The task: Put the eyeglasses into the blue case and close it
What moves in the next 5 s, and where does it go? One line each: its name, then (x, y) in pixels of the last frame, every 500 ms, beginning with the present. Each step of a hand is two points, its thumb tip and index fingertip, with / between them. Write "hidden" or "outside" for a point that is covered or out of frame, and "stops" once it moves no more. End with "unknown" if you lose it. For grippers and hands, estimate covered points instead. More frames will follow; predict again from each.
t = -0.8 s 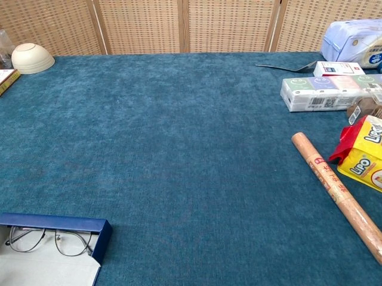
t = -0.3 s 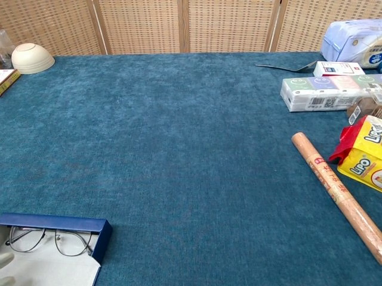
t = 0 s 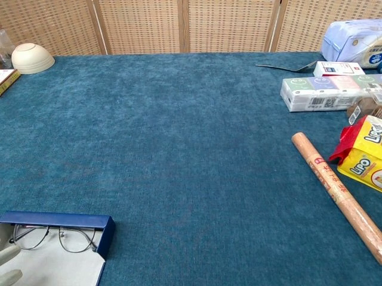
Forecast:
blue glasses case: (51, 251) (60, 245) (62, 243) (63, 240) (65, 235) (66, 226) (67, 220) (69, 218) (72, 216) stops
wire-framed eyeglasses: (53, 238) (64, 229) (68, 227) (69, 225) (72, 222) (72, 219) (74, 218) (77, 218) hidden hidden hidden
five-fingered robot hand: (0, 285)/(21, 274) (0, 285)/(22, 259) (0, 285)/(24, 256) (0, 277)/(18, 260) (0, 267)/(7, 257) (0, 244)/(4, 233) (9, 224)/(14, 215) (20, 210)/(28, 199) (29, 199)/(39, 178) (39, 192)/(49, 146) (39, 180)/(50, 132)

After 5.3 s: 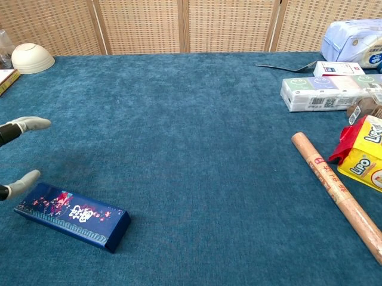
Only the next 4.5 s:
blue glasses case: (73, 216) (73, 216) (73, 216) (72, 218) (73, 202) (86, 158) (106, 140) (116, 152) stops
five-fingered robot hand: (39, 173)/(50, 123) (26, 192)/(55, 135) (33, 219)/(75, 155) (47, 227)/(82, 180) (56, 213)/(86, 179) (74, 171)/(97, 139) (96, 151)/(115, 113) (89, 152)/(109, 98) (64, 142)/(84, 85) outside

